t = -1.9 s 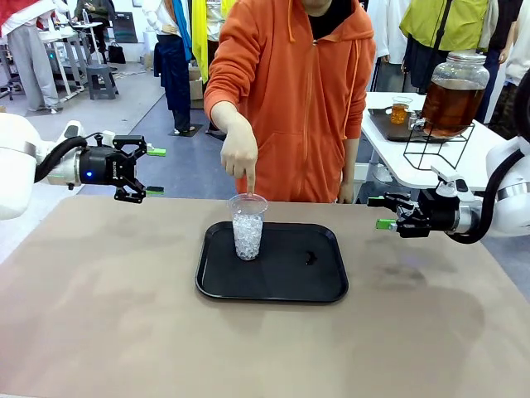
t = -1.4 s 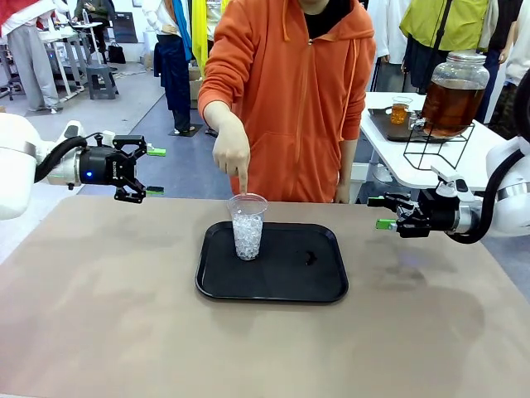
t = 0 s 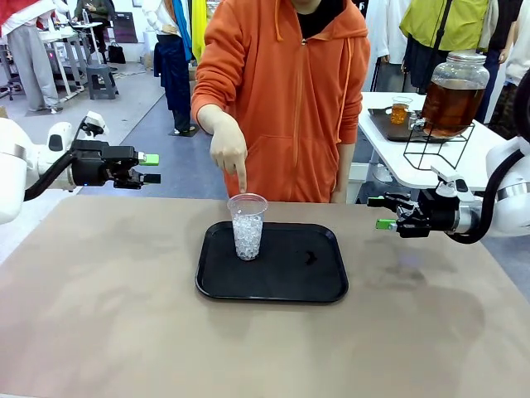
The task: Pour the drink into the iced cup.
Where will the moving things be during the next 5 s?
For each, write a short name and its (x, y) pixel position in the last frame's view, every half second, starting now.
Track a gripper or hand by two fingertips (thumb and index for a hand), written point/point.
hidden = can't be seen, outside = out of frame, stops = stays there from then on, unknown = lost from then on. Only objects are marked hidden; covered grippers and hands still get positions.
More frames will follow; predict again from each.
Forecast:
hand on the left: (241, 170)/(243, 193) (241, 170)/(243, 194) (241, 171)/(243, 194) (241, 171)/(243, 194) (242, 171)/(245, 195) (242, 172)/(245, 196) (242, 173)/(245, 197) (241, 174)/(244, 198) (241, 172)/(245, 196) (234, 160)/(234, 178) (222, 162)/(217, 171)
robot's left gripper: (159, 162)/(161, 178) (166, 176)/(170, 177) (176, 201)/(180, 189) (174, 198)/(178, 187) (178, 209)/(183, 191) (192, 221)/(197, 200) (210, 230)/(214, 209) (220, 231)/(223, 211) (220, 231)/(223, 211) (227, 233)/(230, 213) (233, 236)/(236, 216)

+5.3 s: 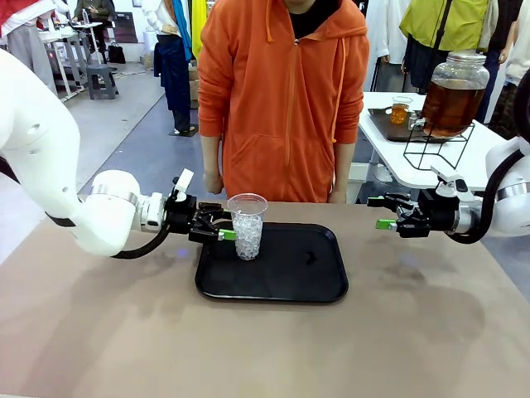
clear plastic cup with ice: (248, 226) (248, 226) (248, 226) (248, 226) (248, 226) (249, 226) (253, 193) (257, 169) (257, 163) stops
hand on the left: (220, 187)/(216, 194) (218, 195)/(213, 201) (211, 197)/(206, 204) (208, 195)/(204, 203) (205, 194)/(202, 203) (207, 194)/(204, 203) (210, 191)/(207, 201) (222, 196)/(217, 206) (238, 182)/(231, 191) (260, 147)/(247, 153) (282, 136)/(251, 135)
hand on the right: (329, 203)/(333, 212) (326, 203)/(330, 213) (322, 204)/(326, 213) (321, 203)/(325, 212) (319, 202)/(323, 211) (319, 201)/(323, 211) (321, 201)/(325, 210) (329, 201)/(332, 210) (335, 200)/(338, 209) (339, 201)/(342, 209) (340, 201)/(343, 210)
robot's left gripper: (236, 236)/(238, 216) (241, 238)/(243, 219) (247, 236)/(249, 217) (253, 238)/(256, 219) (257, 237)/(260, 221) (258, 232)/(260, 217) (262, 192)/(262, 178) (269, 166)/(267, 153) (268, 161)/(266, 149) stops

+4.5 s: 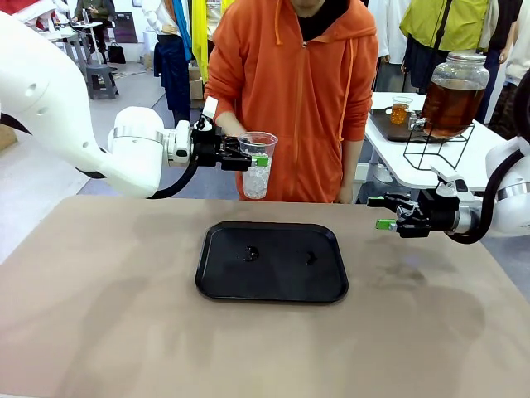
hand on the left: (260, 147)/(247, 153) (282, 136)/(251, 135) (284, 139)/(252, 136) (279, 145)/(252, 141) (279, 143)/(252, 140) (279, 142)/(253, 139) (279, 141)/(255, 137) (277, 142)/(252, 139) (272, 144)/(248, 141) (268, 149)/(243, 147) (279, 143)/(266, 150)
hand on the right: (339, 201)/(342, 209) (340, 201)/(343, 210) (341, 201)/(345, 210) (342, 201)/(345, 210) (341, 201)/(344, 210) (340, 201)/(343, 209) (340, 201)/(343, 209) (339, 201)/(342, 209) (337, 200)/(340, 208) (331, 199)/(337, 206) (328, 197)/(335, 203)
robot's left gripper: (268, 162)/(266, 149) (268, 162)/(266, 149) (268, 162)/(266, 149) (268, 162)/(266, 149) (268, 161)/(266, 149) (266, 162)/(264, 148) (246, 170)/(244, 156) (201, 199)/(204, 180) (176, 219)/(180, 199) stops

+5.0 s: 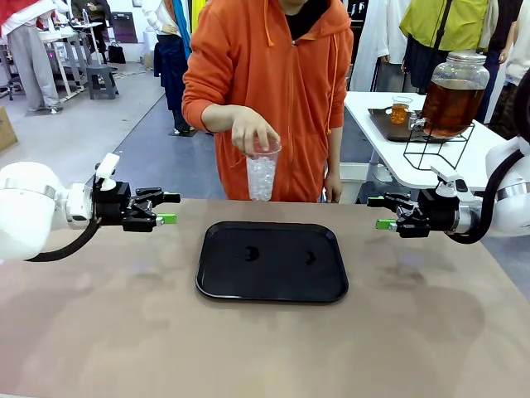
clear plastic cup with ice: (262, 168) (330, 159) (371, 147) (386, 143) (396, 142) stops
hand on the left: (279, 143)/(266, 150) (352, 139)/(344, 146) (391, 130)/(395, 130) (405, 121)/(411, 118) (415, 113)/(420, 108) (419, 110)/(424, 104) (420, 110)/(425, 104) (426, 111)/(430, 105) stops
hand on the right: (328, 197)/(335, 203) (354, 159)/(352, 171) (370, 140)/(378, 136) (381, 136)/(392, 127) (392, 135)/(402, 126) (397, 135)/(406, 126) stops

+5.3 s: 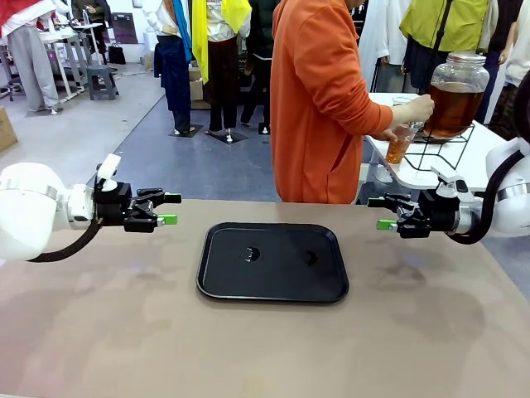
clear plastic cup with ice: (400, 142) (400, 142) (400, 142) (398, 143) (387, 143) (374, 132) (397, 104) (410, 119) stops
hand on the left: (429, 112)/(434, 105) (428, 112)/(433, 105) (423, 113)/(428, 105) (413, 117)/(418, 109) (411, 128)/(416, 124) (400, 145)/(403, 151) (379, 168)/(380, 177) (367, 178)/(365, 190) (368, 177)/(367, 189) (363, 190)/(359, 201) (344, 207)/(338, 218)
hand on the right: (396, 138)/(407, 128) (396, 138)/(407, 128) (396, 138)/(406, 128) (394, 138)/(404, 129) (382, 136)/(394, 128) (374, 126)/(383, 118) (399, 100)/(403, 92) (409, 112)/(417, 105) (411, 115)/(418, 107) (406, 109)/(402, 100) (368, 147)/(364, 152)

